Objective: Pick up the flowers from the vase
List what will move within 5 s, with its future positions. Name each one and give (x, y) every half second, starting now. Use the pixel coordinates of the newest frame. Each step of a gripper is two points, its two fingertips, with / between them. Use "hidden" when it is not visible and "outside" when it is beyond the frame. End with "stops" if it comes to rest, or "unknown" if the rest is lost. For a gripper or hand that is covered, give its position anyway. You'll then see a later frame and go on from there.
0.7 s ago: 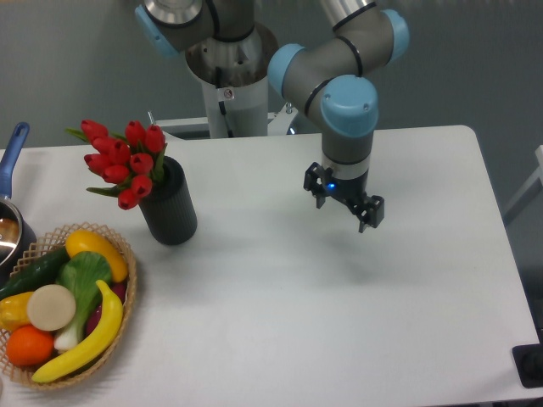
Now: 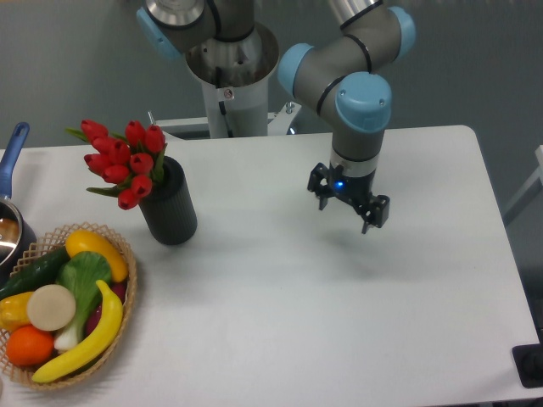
gripper: (366, 227)/(326, 205) (313, 213)/(273, 191) (277, 190)/(234, 167) (229, 183)/(188, 153) (206, 166)/(168, 137) (192, 168)/(156, 138) (162, 182)/(133, 145) (152, 184)/(135, 162) (144, 175)/(144, 175) (143, 170)/(143, 170) (143, 162)/(143, 162)

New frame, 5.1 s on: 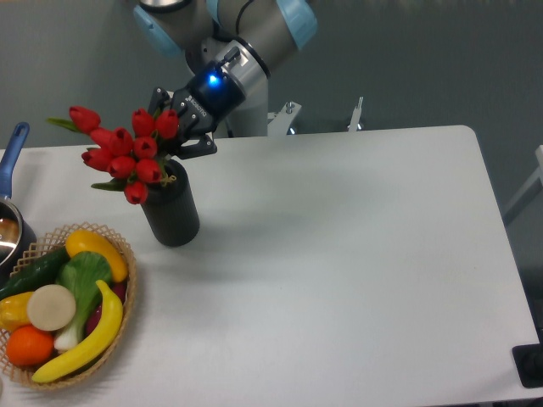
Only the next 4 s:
red tulip bouquet: (131, 155) (120, 130) (138, 109) (155, 88) (188, 85) (273, 147) (341, 216) (357, 260) (356, 283)
gripper: (143, 161)/(143, 161) (130, 139)/(130, 139) (119, 115)/(119, 115) (118, 95)/(118, 95) (202, 94)/(202, 94) (282, 158)/(282, 158) (348, 207)/(348, 207) (366, 245)/(366, 245) (362, 267)/(362, 267)

